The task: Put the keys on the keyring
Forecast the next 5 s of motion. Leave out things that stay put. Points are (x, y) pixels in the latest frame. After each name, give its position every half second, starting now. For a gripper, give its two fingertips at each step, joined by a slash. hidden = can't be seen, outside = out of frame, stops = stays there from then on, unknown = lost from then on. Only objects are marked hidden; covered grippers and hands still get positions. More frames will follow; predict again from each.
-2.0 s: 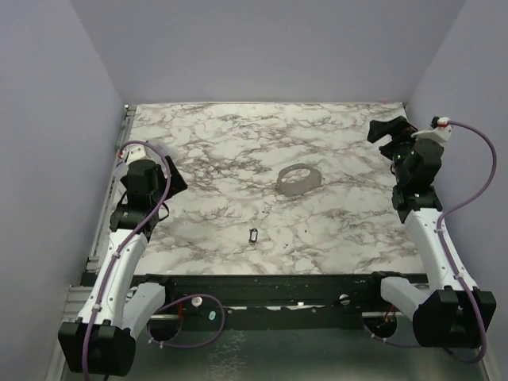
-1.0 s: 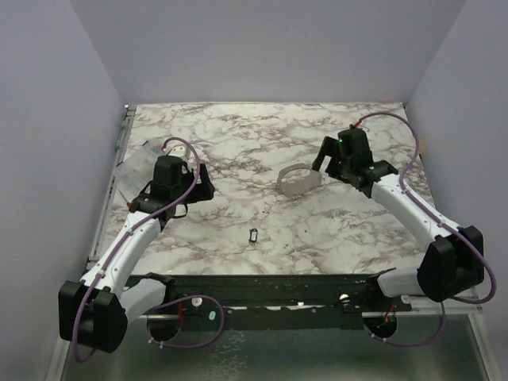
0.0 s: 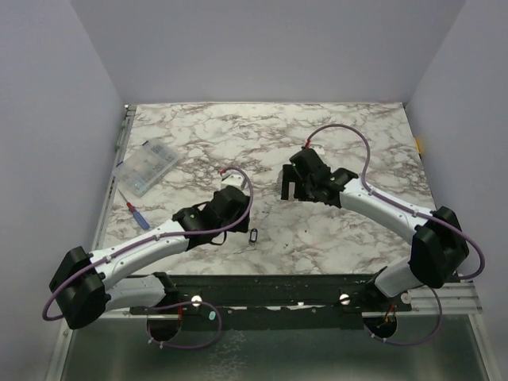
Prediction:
metal keyring plate: (299, 179) (299, 179) (299, 179) (299, 179) (299, 179) (299, 179) (296, 178) (283, 184) (275, 217) (275, 207) (284, 201)
robot's left gripper: (232, 215)/(248, 218) (231, 202)/(246, 207) (222, 201)/(236, 207) (221, 200)/(235, 206) (221, 199)/(235, 205) (220, 198)/(234, 203) (219, 197)/(233, 202) (221, 195)/(236, 201) (239, 193)/(258, 213) (261, 192)/(277, 217) (269, 183)/(285, 206)
robot's right gripper: (285, 192)/(312, 194) (283, 177)/(306, 180) (276, 176)/(290, 180) (277, 179)/(285, 182) (278, 182)/(282, 183) (279, 182)/(279, 182) (282, 179)/(282, 179) (280, 183)/(280, 183) (276, 189)/(276, 189) (281, 185)/(281, 185) (280, 181)/(280, 181)

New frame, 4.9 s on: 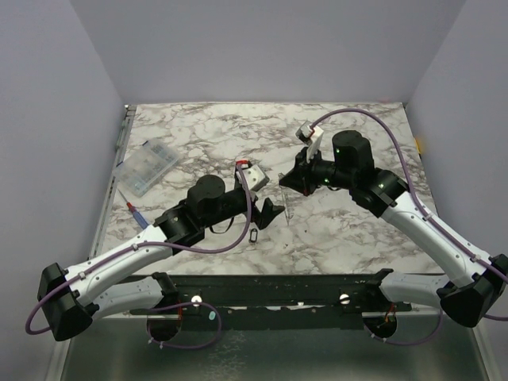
metal keyring plate: (285, 201) (280, 201) (274, 202) (270, 203) (271, 201) (271, 203) (270, 203) (271, 201) (273, 198) (273, 194) (272, 194)
robot's left gripper: (268, 183)/(285, 207) (276, 180)/(290, 200) (280, 183)/(284, 188) (283, 186)/(283, 186) (281, 185)/(281, 185) (281, 186)/(281, 186) (280, 187)/(280, 187) (278, 185)/(278, 185) (278, 182)/(278, 182) (271, 172)/(271, 172) (270, 174)/(270, 174)
robot's right gripper: (280, 180)/(280, 180) (280, 181)/(280, 181) (279, 181)/(279, 181) (274, 191)/(281, 177) (289, 180)/(296, 165) (281, 179)/(283, 174) (277, 181)/(278, 179) (284, 178)/(290, 168) (286, 178)/(289, 174) (281, 171)/(286, 168) (274, 161)/(280, 161)

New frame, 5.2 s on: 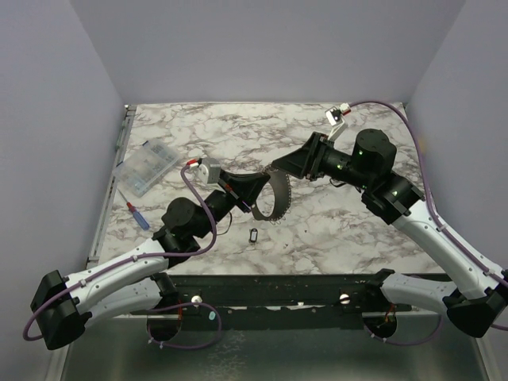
metal keyring plate: (271, 194) (271, 194) (271, 194) (271, 200) (276, 204) (280, 211) (280, 222) (287, 223) (292, 224) stops
robot's left gripper: (269, 174)/(269, 174) (269, 173)/(269, 173) (268, 172)/(268, 172) (269, 178)/(269, 178) (264, 178)/(274, 189) (253, 182)/(262, 197) (270, 196)/(273, 204) (274, 199)/(277, 208) (278, 199)/(279, 205) stops
robot's right gripper: (273, 162)/(278, 162) (271, 163)/(275, 163) (271, 165)/(272, 165) (274, 170)/(274, 170) (276, 180)/(276, 180) (281, 195)/(281, 195) (280, 203)/(280, 203) stops

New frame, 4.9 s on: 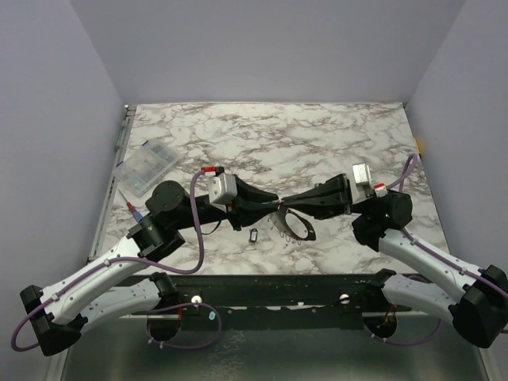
metal keyring plate: (292, 225) (287, 225) (284, 226) (281, 222) (266, 210) (252, 202) (242, 197) (228, 197) (208, 194) stops
robot's left gripper: (279, 198)/(281, 206) (281, 205)/(281, 205) (277, 205)/(277, 205) (271, 208)/(271, 208) (273, 202)/(273, 202) (265, 199)/(265, 199) (254, 195)/(254, 195) (233, 189)/(233, 189) (213, 185)/(213, 185) stops
robot's right gripper: (282, 201)/(282, 201) (281, 198)/(281, 198) (285, 206)/(286, 180) (286, 197)/(288, 172) (282, 209)/(282, 190) (281, 210)/(281, 191) (276, 203)/(279, 189) (259, 222)/(266, 211) (264, 245)/(265, 229) (258, 244)/(255, 230) (259, 248)/(255, 235)

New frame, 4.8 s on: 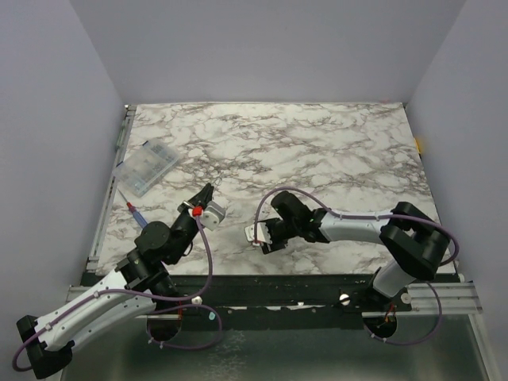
metal keyring plate: (206, 194) (205, 193) (205, 193) (206, 193) (207, 192) (212, 193) (218, 195) (227, 199) (242, 202) (249, 214) (253, 223)
key with black tag: hidden hidden hidden hidden hidden hidden (250, 223) (267, 204) (291, 185) (295, 177) (284, 190)
robot's left gripper: (213, 185)/(213, 185) (211, 184)/(211, 184) (211, 184)/(211, 184) (210, 185)/(210, 185) (210, 185)/(210, 185) (214, 187)/(214, 187) (218, 190)/(218, 190) (234, 189)/(234, 189) (251, 192)/(251, 192) (259, 206)/(259, 206) (266, 209)/(266, 209)
robot's right gripper: (261, 247)/(257, 235) (256, 247)/(252, 236) (253, 245)/(250, 239) (251, 245)/(248, 240) (248, 242)/(248, 242) (249, 239)/(249, 239) (248, 224)/(248, 224) (271, 209)/(271, 209) (296, 189)/(296, 189) (300, 172)/(300, 172) (287, 196)/(287, 196)

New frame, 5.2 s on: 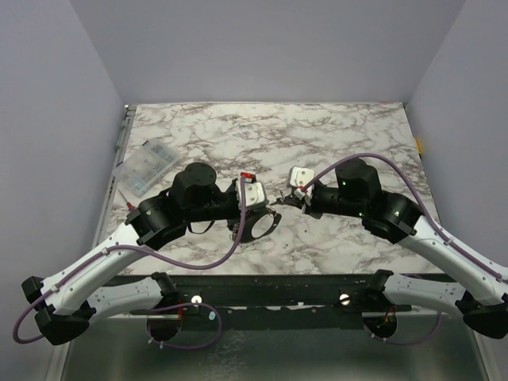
metal keyring plate: (255, 225) (257, 227) (259, 229) (258, 232) (256, 233) (255, 234) (252, 234) (250, 234) (247, 234) (246, 234) (242, 236)
key with black tag: (280, 198) (276, 206) (274, 209) (271, 210) (268, 210) hidden hidden hidden hidden hidden (258, 217)
robot's left gripper: (267, 209)/(267, 209) (269, 211)/(269, 211) (270, 212)/(270, 212) (270, 214)/(270, 214) (268, 215)/(268, 215) (267, 216)/(267, 216) (265, 218)/(265, 218) (262, 219)/(262, 219) (261, 220)/(261, 220) (259, 221)/(259, 221) (255, 223)/(255, 223)
robot's right gripper: (284, 199)/(284, 199) (279, 206)/(279, 206) (277, 210)/(277, 210) (273, 209)/(273, 209) (272, 208)/(272, 208) (270, 207)/(270, 207) (269, 207)/(269, 207) (267, 207)/(267, 207) (264, 207)/(264, 207) (261, 210)/(261, 210) (259, 210)/(259, 210)

